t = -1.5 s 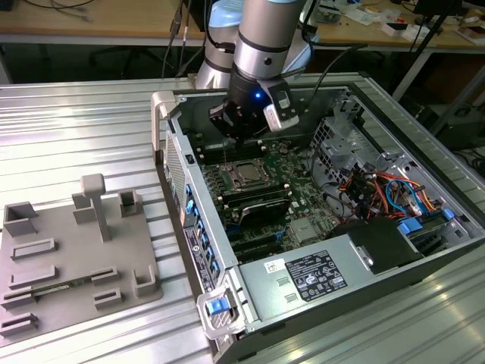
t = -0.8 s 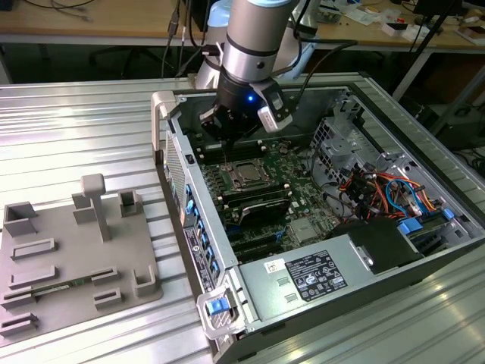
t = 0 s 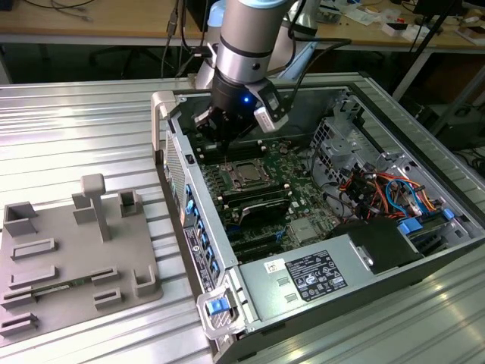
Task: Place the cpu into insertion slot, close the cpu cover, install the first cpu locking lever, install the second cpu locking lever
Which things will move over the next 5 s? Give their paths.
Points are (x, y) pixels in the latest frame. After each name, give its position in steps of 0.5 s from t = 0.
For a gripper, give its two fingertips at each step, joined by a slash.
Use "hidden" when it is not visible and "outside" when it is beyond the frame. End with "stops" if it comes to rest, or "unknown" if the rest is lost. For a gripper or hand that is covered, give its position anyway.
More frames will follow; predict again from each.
metal cpu locking lever: (225, 152) (225, 152) (225, 152) (225, 152) (229, 152) (233, 152) (239, 155) stops
gripper: (224, 149)/(224, 149) (222, 148)/(222, 148) (222, 147)/(222, 147) (225, 146)/(224, 146) (230, 145)/(230, 145) (235, 144)/(234, 144) (235, 144)/(235, 144) (235, 144)/(235, 144) (235, 144)/(235, 144) (238, 146)/(237, 146) (239, 149)/(239, 149)

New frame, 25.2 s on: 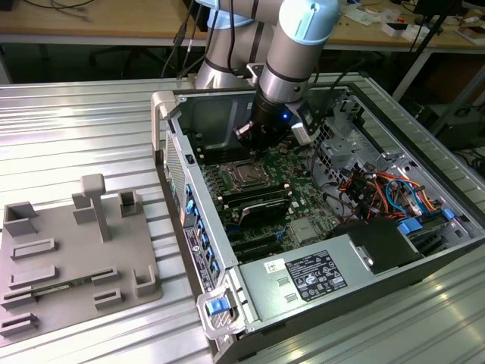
gripper: (257, 154)/(257, 154) (258, 152)/(257, 152) (258, 152)/(258, 152) (259, 154)/(259, 154) (262, 158)/(261, 158) (264, 162)/(263, 162) (266, 162)/(266, 162) (269, 162)/(268, 162) (270, 159)/(270, 159) (273, 162)/(273, 162) (276, 168)/(276, 168)

